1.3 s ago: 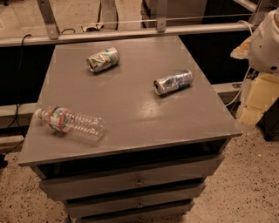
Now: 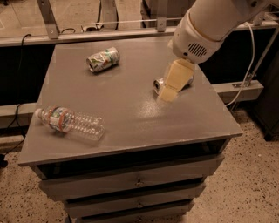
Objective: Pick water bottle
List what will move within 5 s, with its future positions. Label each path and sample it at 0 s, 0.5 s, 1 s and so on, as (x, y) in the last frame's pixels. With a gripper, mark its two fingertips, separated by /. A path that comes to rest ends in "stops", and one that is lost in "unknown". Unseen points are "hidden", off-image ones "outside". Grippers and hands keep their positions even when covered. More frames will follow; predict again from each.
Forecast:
clear plastic water bottle: (71, 123) (71, 123) (71, 123) (71, 123) (71, 123) (71, 123) (71, 123) (71, 123) (71, 122) (78, 114) (90, 98)
robot gripper with yellow fingers: (162, 105)/(170, 45) (158, 105)/(166, 46) (130, 106)/(143, 49) (96, 111)/(109, 58) (73, 117)/(87, 66) (64, 126)/(79, 75) (56, 134)/(71, 83) (51, 140)/(65, 92) (58, 136)/(65, 111) (68, 128)/(74, 106) (83, 108)/(89, 91)

